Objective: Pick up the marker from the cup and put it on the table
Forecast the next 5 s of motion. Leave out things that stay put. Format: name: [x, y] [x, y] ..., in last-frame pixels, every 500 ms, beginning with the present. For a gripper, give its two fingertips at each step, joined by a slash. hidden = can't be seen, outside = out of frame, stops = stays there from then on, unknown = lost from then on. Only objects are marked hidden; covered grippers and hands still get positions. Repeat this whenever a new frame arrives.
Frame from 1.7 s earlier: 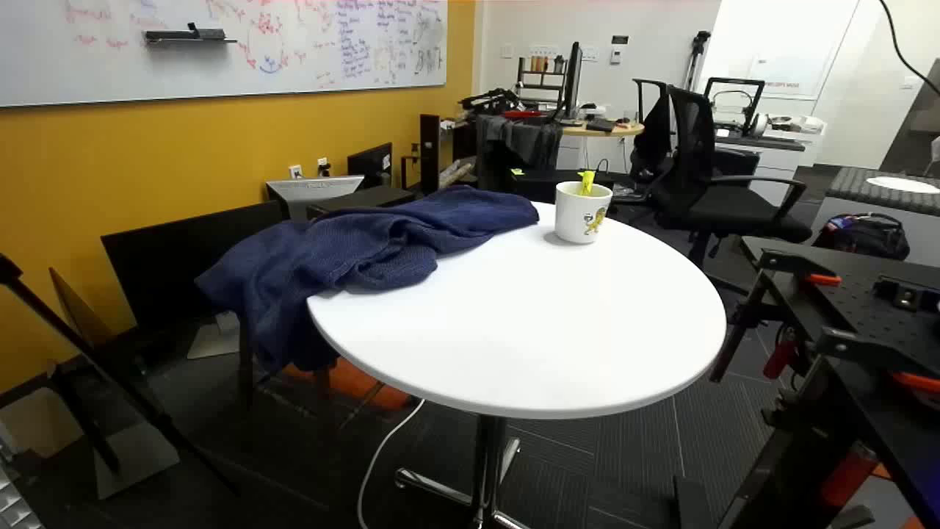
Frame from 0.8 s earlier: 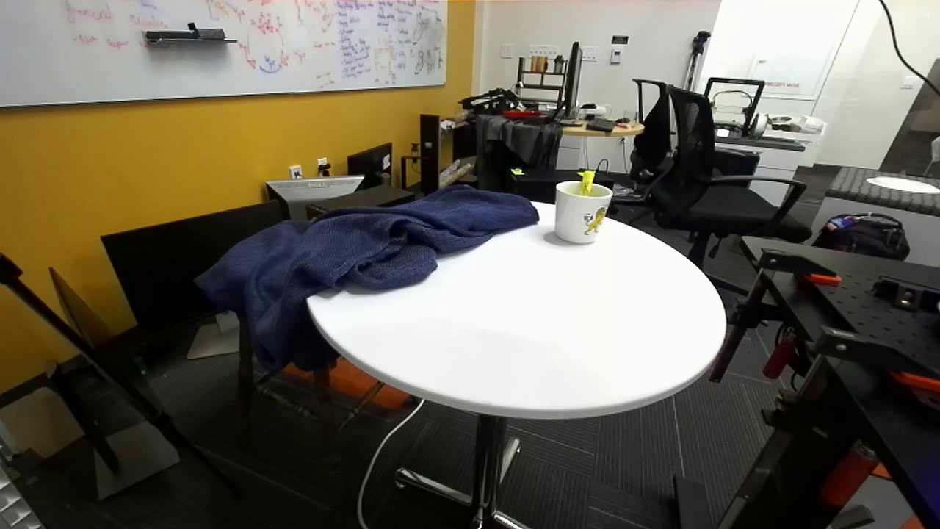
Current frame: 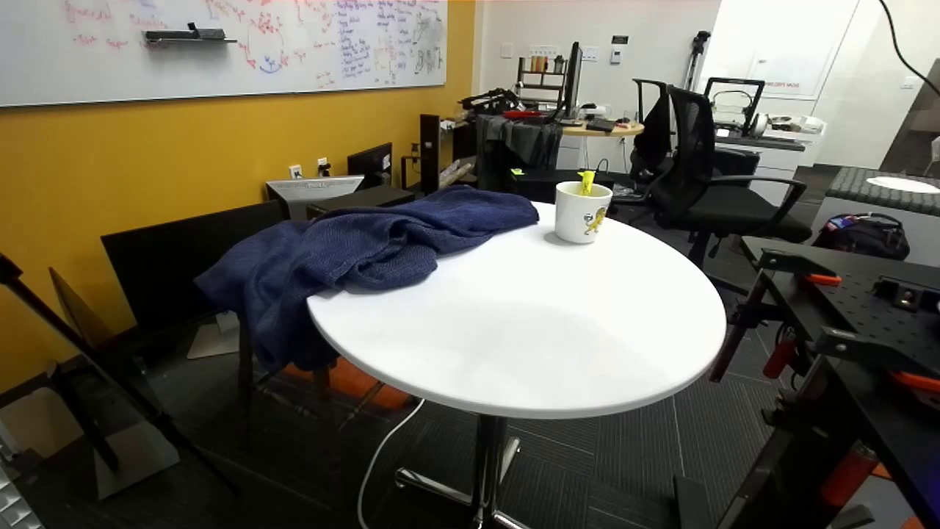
gripper: outside outside outside outside outside outside outside [650, 38]/[594, 15] [641, 75]/[587, 58] [623, 100]/[572, 85] [612, 123]/[561, 110]

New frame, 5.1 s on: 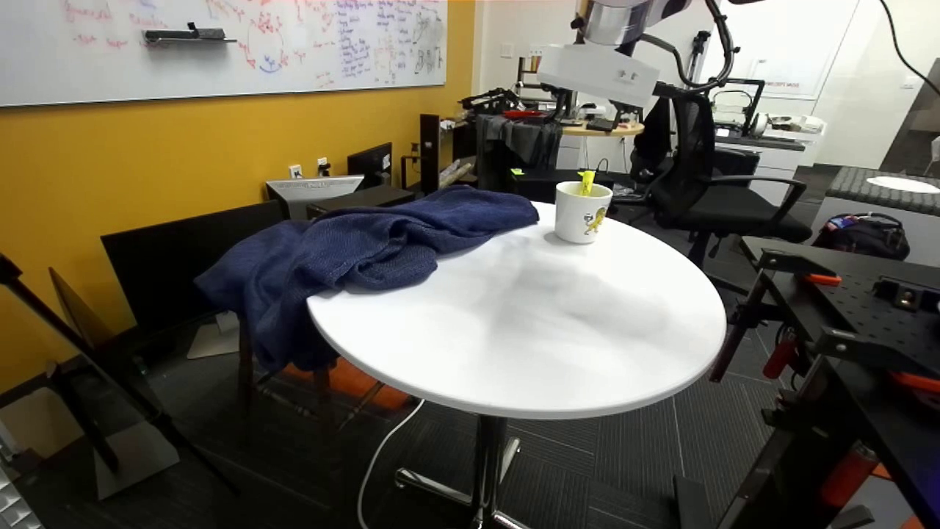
yellow highlighter marker: [583, 203] [583, 203] [583, 203] [583, 203] [583, 203] [583, 203] [582, 202] [582, 199] [586, 163] [589, 127] [578, 115]
gripper: [612, 125]/[560, 113] [618, 142]/[567, 131] [615, 155]/[578, 148] [614, 165]/[577, 158] [610, 176]/[577, 170] [603, 180]/[582, 178] [599, 182]/[582, 180] [593, 180]/[582, 178] [596, 149]/[585, 147] [611, 99]/[599, 97] [595, 89]/[582, 86]

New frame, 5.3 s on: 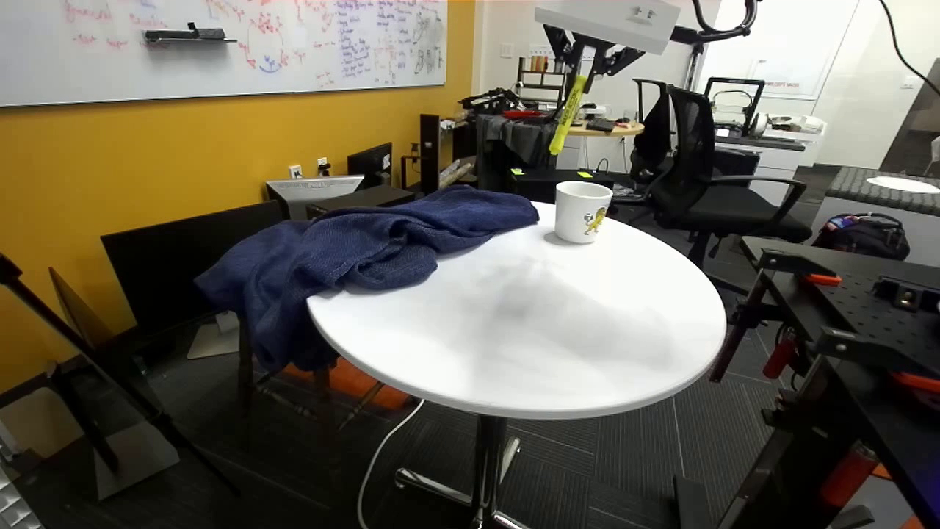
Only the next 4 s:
yellow highlighter marker: [568, 116] [549, 117] [524, 131] [502, 169] [509, 202] [523, 235] [522, 251] [519, 273] [519, 310]
gripper: [584, 89]/[571, 86] [566, 88]/[552, 84] [541, 100]/[526, 95] [516, 137]/[500, 131] [523, 181]/[506, 178] [532, 210]/[515, 208] [527, 221]/[511, 220] [521, 237]/[504, 236] [536, 232]/[480, 230]

